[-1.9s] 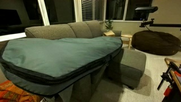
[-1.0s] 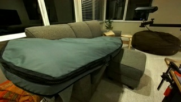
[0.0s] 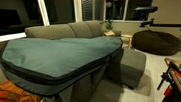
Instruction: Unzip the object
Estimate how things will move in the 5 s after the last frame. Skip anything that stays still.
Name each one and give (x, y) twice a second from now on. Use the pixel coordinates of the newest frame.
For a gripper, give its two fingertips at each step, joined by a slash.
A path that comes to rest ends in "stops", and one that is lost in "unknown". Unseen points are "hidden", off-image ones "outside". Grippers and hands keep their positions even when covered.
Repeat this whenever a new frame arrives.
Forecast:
gripper: (116, 16)/(109, 15) (117, 22)/(110, 22) (119, 27)/(111, 28) (121, 32)/(112, 34) (120, 38)/(112, 39) (120, 40)/(112, 42) (120, 42)/(111, 44) (119, 46)/(111, 49) (118, 49)/(110, 51) (120, 51)/(113, 53) (121, 53)/(115, 55)

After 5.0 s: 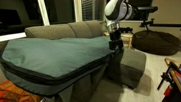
gripper: (121, 53)/(115, 55) (119, 56)/(114, 58) (118, 57)/(113, 59) (118, 59)/(113, 61) (117, 60)/(112, 62) (116, 60)/(111, 62) (114, 61)/(108, 63) (112, 62)/(107, 63) (111, 63)/(106, 64) (109, 64)/(106, 65) (108, 65)/(107, 66)

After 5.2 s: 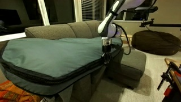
metal zipper pull: (106, 63) (105, 64) (103, 65) (102, 66) (99, 67) (96, 69) (93, 70) (91, 72) (88, 73) (85, 75) (82, 77)
gripper: (107, 66)/(106, 66) (106, 66)/(106, 66) (104, 67)/(104, 67) (103, 68)/(102, 68) (100, 70)/(100, 70) (98, 71)/(97, 72) (94, 72)/(94, 73) (92, 74)/(92, 74) (90, 75)/(90, 76) (86, 77)/(86, 78) (84, 78)/(83, 79)

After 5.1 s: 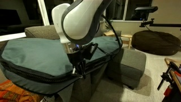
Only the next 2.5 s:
metal zipper pull: (82, 77) (81, 77) (80, 78) (79, 79) (79, 79) (74, 82)
gripper: (83, 78)/(83, 79) (81, 79)/(81, 80) (80, 79)/(80, 80) (79, 80)/(79, 81) (79, 80)/(79, 81) (77, 83)/(76, 86)

